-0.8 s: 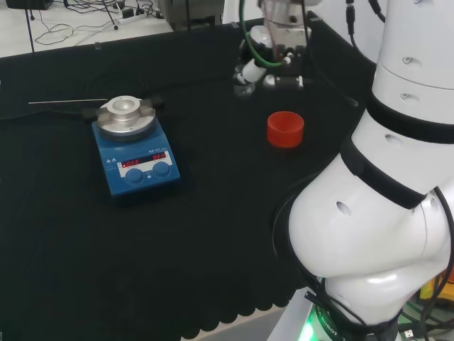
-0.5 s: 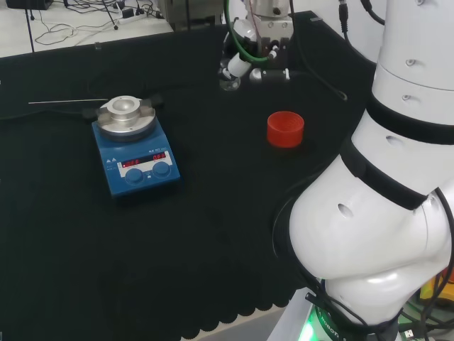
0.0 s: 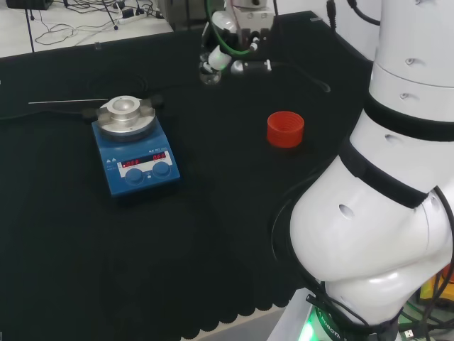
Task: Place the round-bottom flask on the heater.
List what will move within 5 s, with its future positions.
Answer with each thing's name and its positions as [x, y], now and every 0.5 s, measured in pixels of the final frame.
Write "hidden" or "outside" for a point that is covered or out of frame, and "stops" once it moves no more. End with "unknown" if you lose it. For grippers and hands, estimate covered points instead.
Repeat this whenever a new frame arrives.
clear glass round-bottom flask: [209, 72] [180, 70] [152, 75] [136, 81] [126, 86] [120, 91] [122, 93] [121, 96] [121, 98] stops
robot's hand: [211, 65] [181, 64] [152, 69] [134, 73] [122, 79] [118, 85] [120, 87] [120, 87] [116, 89] stops

